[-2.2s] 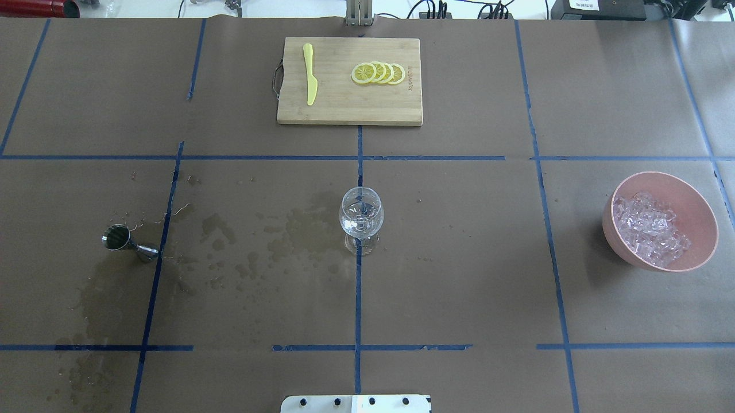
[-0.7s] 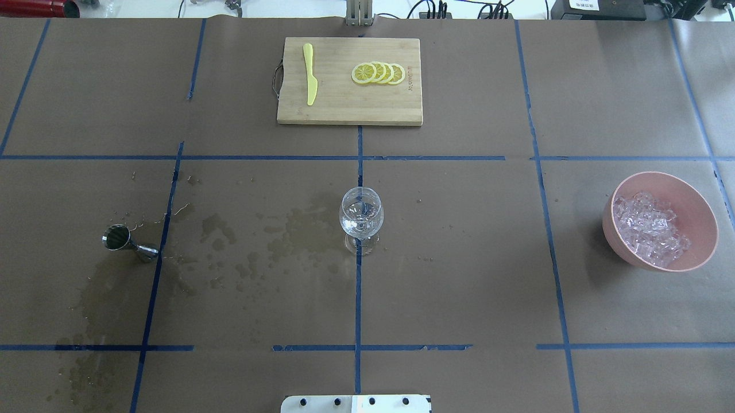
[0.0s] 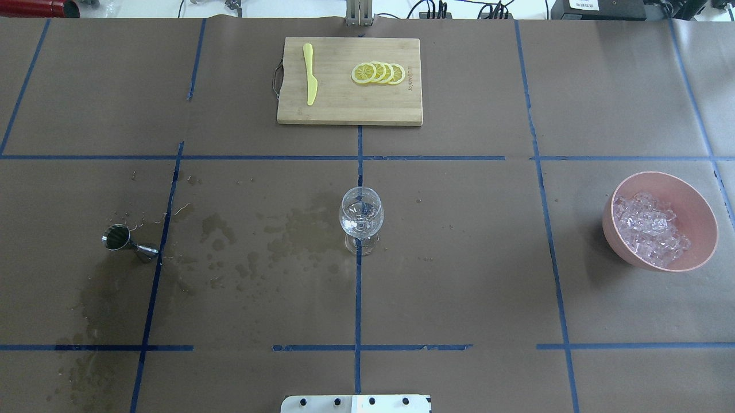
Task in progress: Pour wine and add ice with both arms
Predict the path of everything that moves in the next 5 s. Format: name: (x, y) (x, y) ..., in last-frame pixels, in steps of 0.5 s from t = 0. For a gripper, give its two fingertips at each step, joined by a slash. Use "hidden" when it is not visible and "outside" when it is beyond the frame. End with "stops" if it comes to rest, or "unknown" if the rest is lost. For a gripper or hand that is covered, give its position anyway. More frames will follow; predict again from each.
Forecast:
robot's left gripper: outside outside outside (10, 157)/(48, 175) (38, 182)/(81, 197) (56, 204)/(102, 219) (81, 224)/(126, 239) (101, 236)/(144, 250) (110, 240)/(152, 254) stops

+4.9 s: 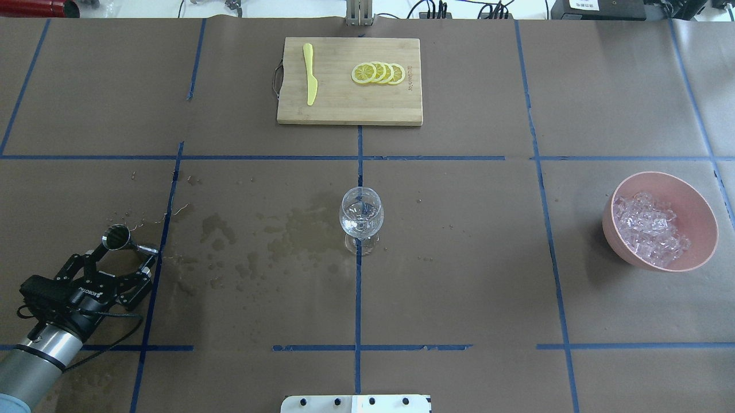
steel jigger: (130, 243) (130, 243) (130, 243) (130, 243) (130, 243) (130, 243) (130, 243) (129, 242) (128, 237) (124, 235) (160, 234)
robot's left gripper: (111, 244)/(152, 258) (117, 245)/(157, 258) (111, 234)/(150, 246) (113, 232)/(149, 242) (122, 233)/(154, 242) (128, 233)/(155, 241) (128, 232)/(155, 240) (134, 232)/(150, 237) (139, 232)/(148, 234) (138, 229)/(147, 232) (166, 224)/(175, 229)

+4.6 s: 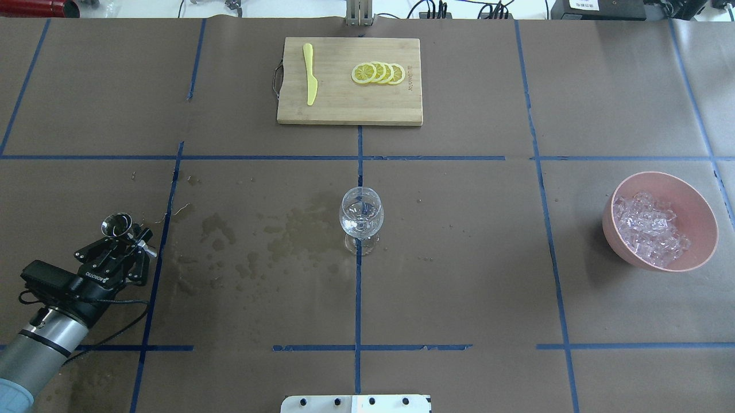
steel jigger: (127, 235) (172, 233) (219, 229) (270, 220) (310, 210) (330, 204) (335, 202) (329, 196) (325, 189) stops
robot's left gripper: (141, 228)/(150, 231) (179, 224)/(188, 229) (237, 226)/(245, 234) (285, 220)/(291, 230) (316, 213)/(322, 223) (334, 208)/(340, 218) (334, 207)/(340, 218) (326, 203)/(332, 214) (318, 195)/(324, 206) stops

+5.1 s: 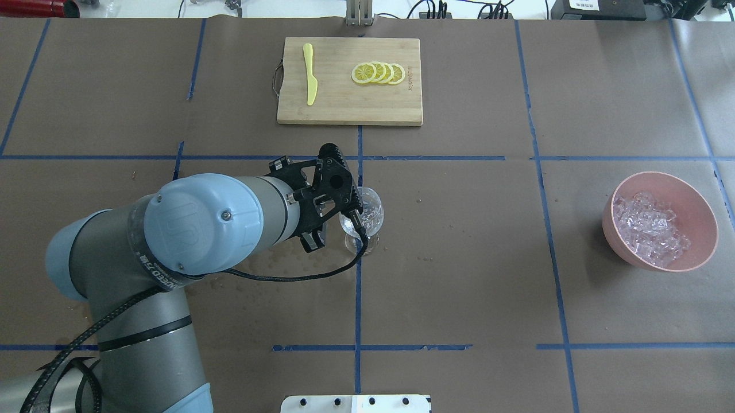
steel jigger: (324, 188) (323, 189) (323, 190) (318, 192) (317, 195) (319, 189) (301, 165) (255, 140) (171, 151) (118, 171) (106, 196)
robot's left gripper: (314, 196)/(319, 208) (309, 188)/(313, 200) (306, 186)/(309, 198) (309, 188)/(310, 200) (316, 190)/(317, 202) (318, 187)/(319, 199) (305, 155)/(307, 169) (247, 138)/(252, 151) (181, 160)/(189, 170) (118, 164)/(127, 170) (122, 195)/(132, 198)

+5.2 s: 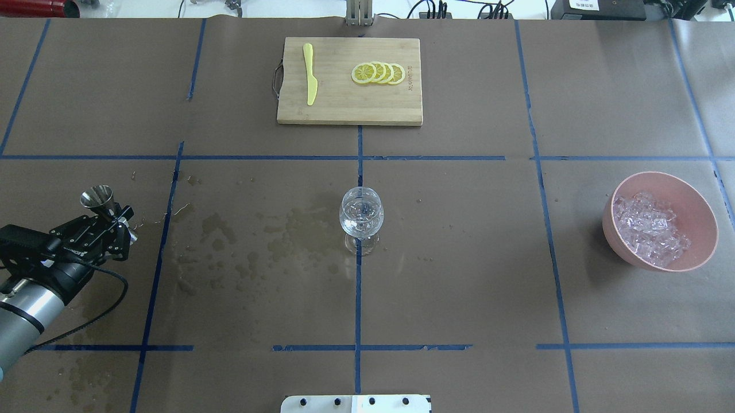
steel jigger: (108, 210) (114, 223) (121, 228) (125, 233) (128, 236) (128, 238) (128, 242) stops
robot's left gripper: (121, 207)/(131, 209) (128, 218)/(138, 219) (132, 222)/(142, 224) (134, 228)/(144, 230) (138, 229)/(147, 231) (139, 230)/(148, 231) (138, 230)/(148, 232) (134, 230)/(151, 233) (130, 229)/(152, 233) (99, 223)/(143, 229) (87, 217)/(132, 224)

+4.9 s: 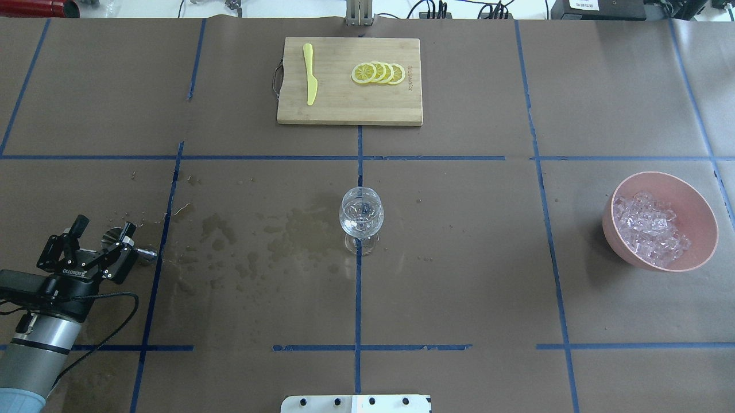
robot's left gripper: (87, 218)/(131, 225) (91, 211)/(136, 221) (101, 194)/(147, 214) (101, 140)/(146, 168) (50, 90)/(91, 123) outside outside outside outside outside outside

